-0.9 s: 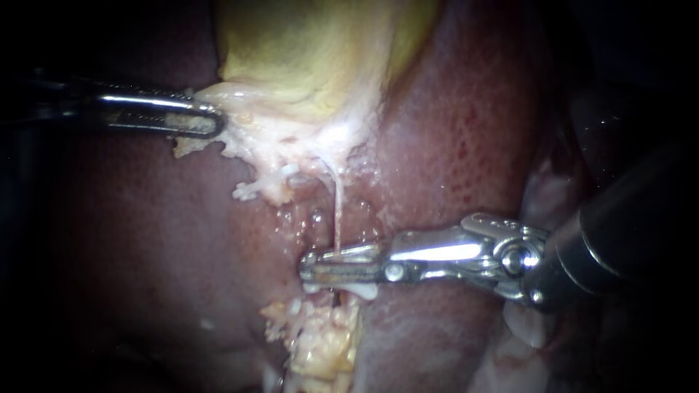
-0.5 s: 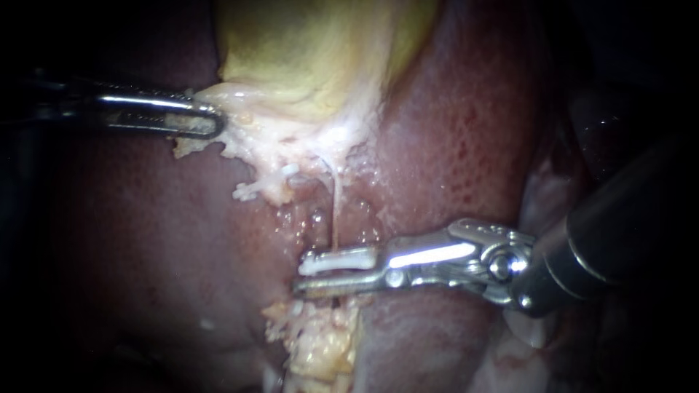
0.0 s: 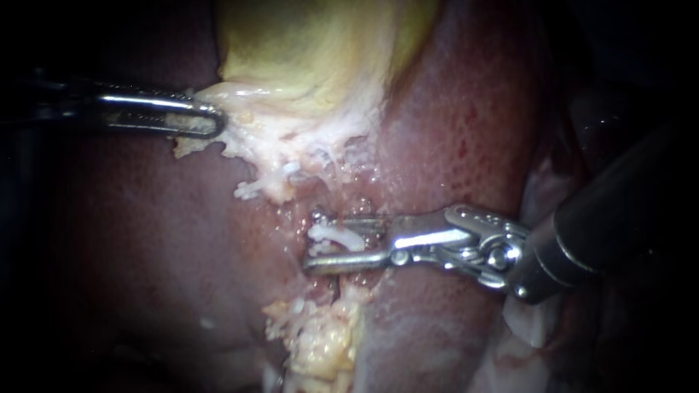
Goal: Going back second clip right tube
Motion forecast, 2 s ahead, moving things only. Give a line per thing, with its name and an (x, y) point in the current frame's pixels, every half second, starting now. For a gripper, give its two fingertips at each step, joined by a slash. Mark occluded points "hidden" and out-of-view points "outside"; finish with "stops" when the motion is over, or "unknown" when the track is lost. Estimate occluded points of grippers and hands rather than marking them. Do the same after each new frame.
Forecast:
left gripper: (225, 124)/(220, 112) (224, 125)/(219, 113) (223, 126)/(218, 114) (225, 126)/(219, 114) (257, 134)/(250, 122)
right gripper: (312, 215)/(306, 266) (352, 210)/(347, 267) (402, 192)/(400, 259) (416, 190)/(415, 259) (418, 187)/(417, 259)

